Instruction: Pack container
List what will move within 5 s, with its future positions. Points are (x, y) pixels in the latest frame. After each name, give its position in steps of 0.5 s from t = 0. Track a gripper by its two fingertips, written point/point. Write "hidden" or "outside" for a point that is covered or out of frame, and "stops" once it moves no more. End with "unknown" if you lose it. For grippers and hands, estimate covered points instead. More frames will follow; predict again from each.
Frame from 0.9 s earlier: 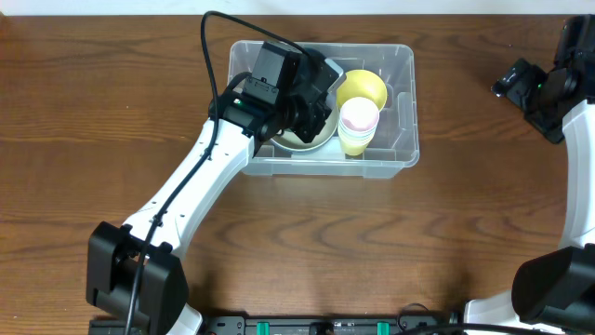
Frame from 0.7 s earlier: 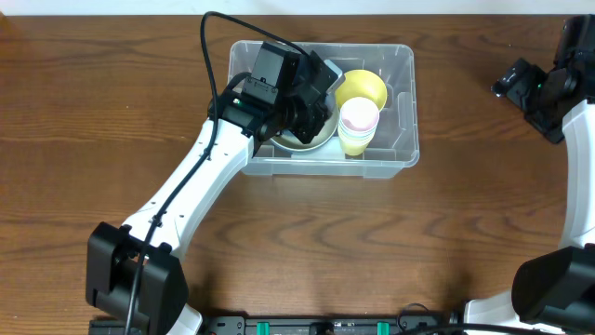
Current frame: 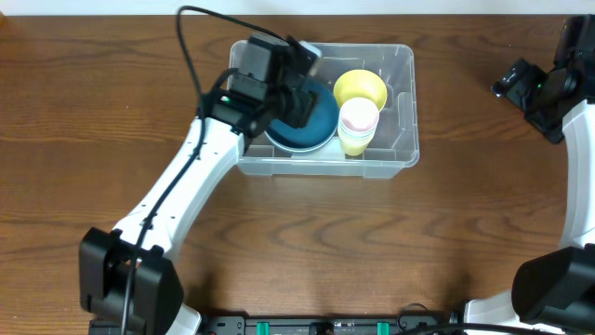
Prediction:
robot's left gripper: (291, 83)/(316, 98) (260, 66)/(310, 87) (207, 101)/(267, 123) (91, 229)/(166, 237) (79, 281)/(148, 270) (122, 187)/(177, 181) (150, 180)/(197, 176) (161, 191)/(206, 185) stops
robot's right gripper: (503, 87)/(542, 121) (503, 87)/(542, 121) (503, 87)/(542, 121) (503, 87)/(543, 121) (503, 87)/(542, 121) (503, 87)/(542, 121) (503, 87)/(542, 121) (503, 87)/(542, 121) (503, 87)/(542, 121) (504, 91)/(546, 124) (457, 46)/(512, 61)

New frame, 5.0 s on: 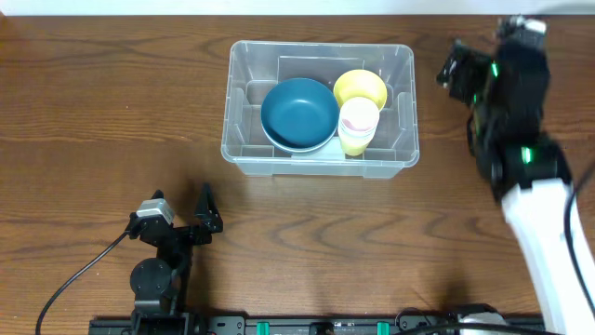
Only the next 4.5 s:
robot's right gripper: (456, 48)/(511, 62) (456, 145)/(509, 152) (443, 179)/(492, 184) (441, 185)/(491, 189) (441, 187)/(496, 185) stops

